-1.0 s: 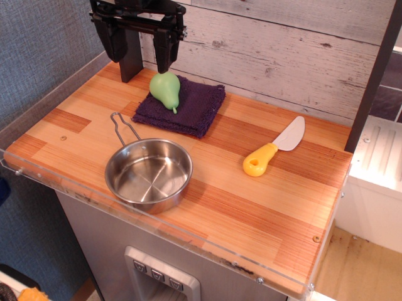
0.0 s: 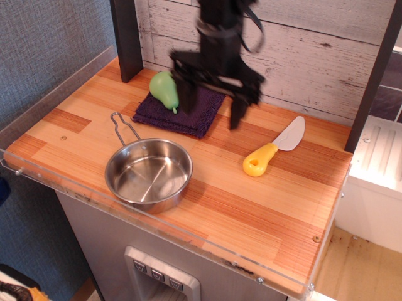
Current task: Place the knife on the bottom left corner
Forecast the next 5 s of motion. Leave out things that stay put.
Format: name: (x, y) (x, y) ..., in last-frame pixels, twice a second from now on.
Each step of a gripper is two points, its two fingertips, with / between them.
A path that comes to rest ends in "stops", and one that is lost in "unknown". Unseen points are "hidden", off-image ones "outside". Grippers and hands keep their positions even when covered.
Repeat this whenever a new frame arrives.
toy knife with yellow handle: (274, 147) (274, 147) (274, 147) (268, 130) (258, 102) (147, 91) (60, 95) (54, 108) (64, 117) (64, 122) (65, 124)
black robot gripper: (187, 113)/(234, 129) (221, 143)/(263, 159) (244, 159)/(281, 176) (242, 142)/(269, 154) (233, 115)/(260, 124) (123, 104)/(147, 112) (33, 105)/(53, 114) (25, 117)/(45, 125) (36, 127)/(55, 135) (36, 124)/(60, 133) (31, 93)/(67, 107)

